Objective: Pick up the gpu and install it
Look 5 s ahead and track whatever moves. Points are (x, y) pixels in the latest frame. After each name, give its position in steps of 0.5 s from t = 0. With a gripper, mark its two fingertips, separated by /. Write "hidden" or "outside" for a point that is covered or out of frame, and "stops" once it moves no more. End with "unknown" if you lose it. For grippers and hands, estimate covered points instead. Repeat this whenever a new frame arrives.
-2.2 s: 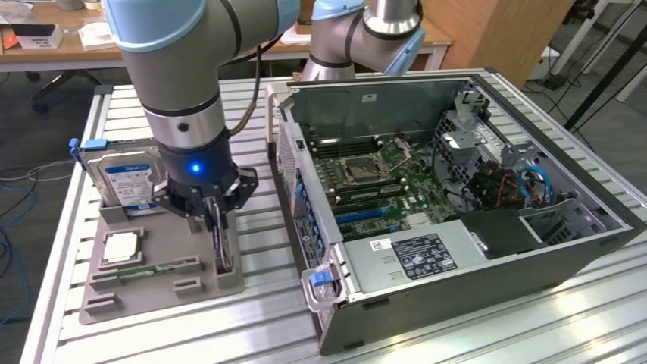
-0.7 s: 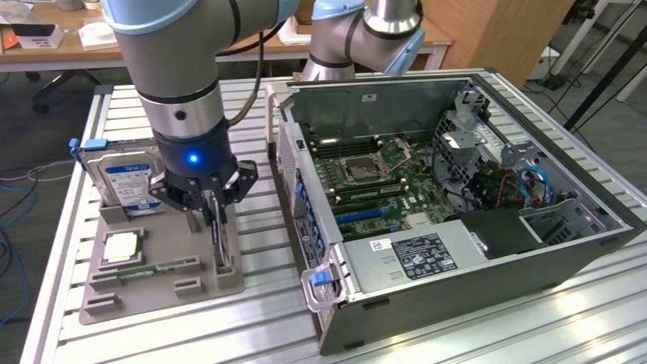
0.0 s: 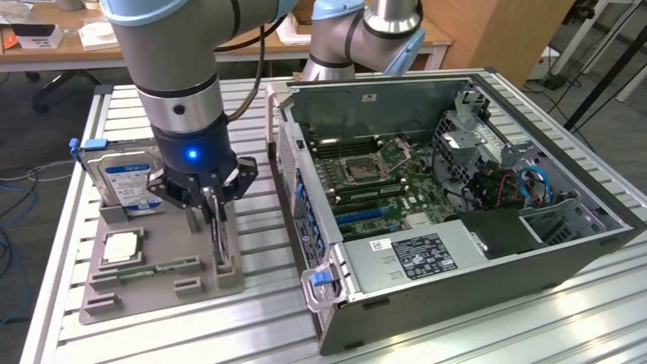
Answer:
graphics card: (217, 219) (217, 217) (216, 214) (214, 210) (214, 206) (213, 202) (212, 198) stops
gripper: (222, 218)/(211, 220) (222, 215)/(210, 217) (221, 212)/(209, 214) (221, 208)/(209, 210) (220, 204)/(207, 206) (219, 200)/(207, 202) (218, 196)/(206, 198) stops

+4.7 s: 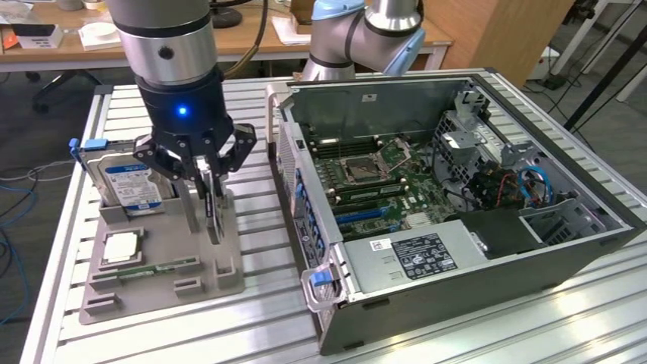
graphics card: (211, 195) (211, 192) (211, 189) (210, 186) (209, 183) (209, 180) (209, 176) (207, 173) (207, 170) (207, 167) (206, 163)
gripper: (218, 193)/(205, 195) (218, 191)/(205, 193) (217, 188)/(204, 190) (216, 185)/(203, 187) (216, 182)/(203, 183) (215, 179)/(202, 181) (215, 176)/(201, 177) (214, 173)/(200, 174) (214, 170)/(200, 171) (213, 166)/(199, 168) (212, 163)/(198, 165)

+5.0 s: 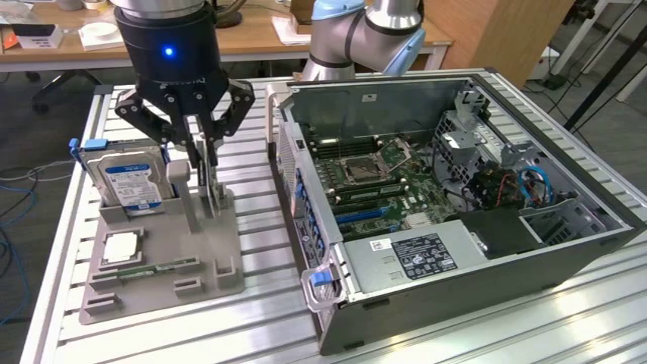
graphics card: (206, 163) (206, 159) (205, 156) (204, 153) (204, 150) (203, 148) (203, 146) (203, 145) (208, 144) (213, 143) (218, 143)
gripper: (212, 163)/(198, 165) (212, 160)/(198, 161) (211, 156)/(197, 158) (211, 154)/(196, 156) (210, 152)/(196, 153) (210, 149)/(195, 151) (209, 147)/(195, 148) (209, 146)/(194, 147) (211, 145)/(197, 147) (218, 145)/(203, 146) (224, 144)/(209, 146)

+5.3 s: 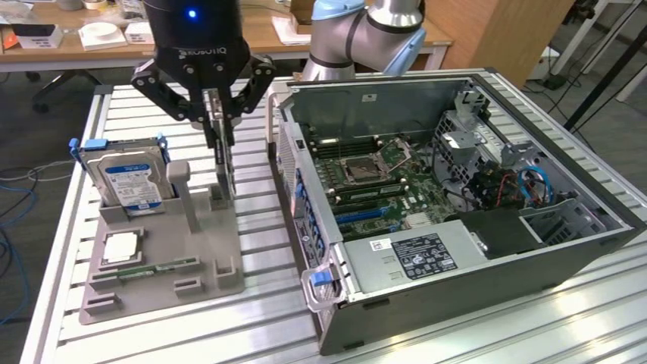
graphics card: (221, 143) (221, 143) (221, 140) (220, 136) (221, 135) (224, 134) (231, 133) (238, 133) (245, 132) (251, 131) (259, 130)
gripper: (228, 143)/(214, 145) (229, 143)/(215, 145) (229, 142)/(214, 144) (228, 138)/(214, 139) (228, 136)/(213, 137) (230, 135)/(216, 137) (237, 135)/(222, 136) (244, 134)/(229, 136) (250, 133)/(236, 135) (257, 133)/(243, 134) (264, 132)/(250, 134)

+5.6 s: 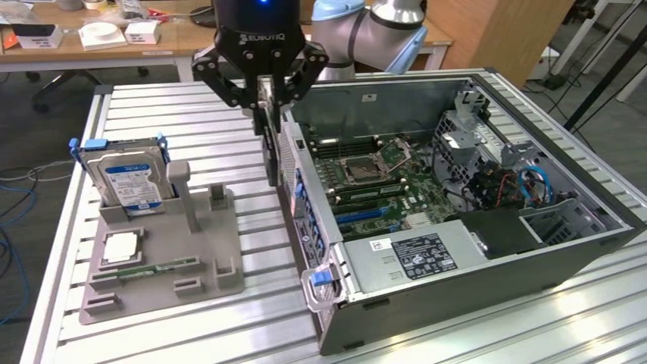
graphics card: (268, 129) (276, 129) (284, 128) (292, 127) (300, 126) (307, 126) (316, 125) (324, 124) (332, 124) (341, 123) (350, 122)
gripper: (273, 131)/(259, 133) (281, 130)/(267, 132) (289, 130)/(275, 131) (297, 129)/(284, 130) (305, 128)/(291, 129) (312, 127)/(299, 129) (319, 127)/(306, 128) (327, 126)/(314, 127) (334, 125)/(322, 126) (342, 124)/(330, 126) (351, 123)/(339, 125)

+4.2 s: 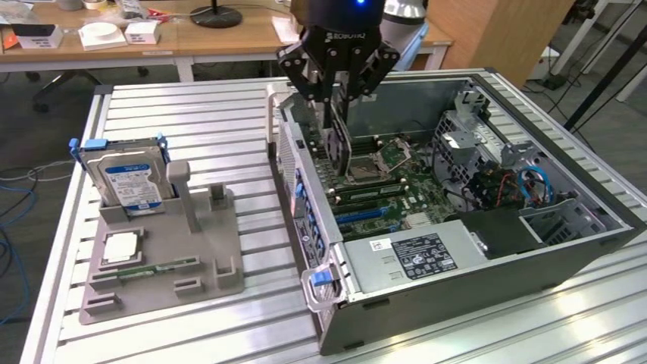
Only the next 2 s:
graphics card: (336, 123) (344, 122) (353, 121) (362, 120) (370, 120)
gripper: (337, 125)/(325, 126) (345, 124)/(333, 125) (355, 123)/(343, 124) (363, 122)/(351, 124) (371, 122)/(359, 123)

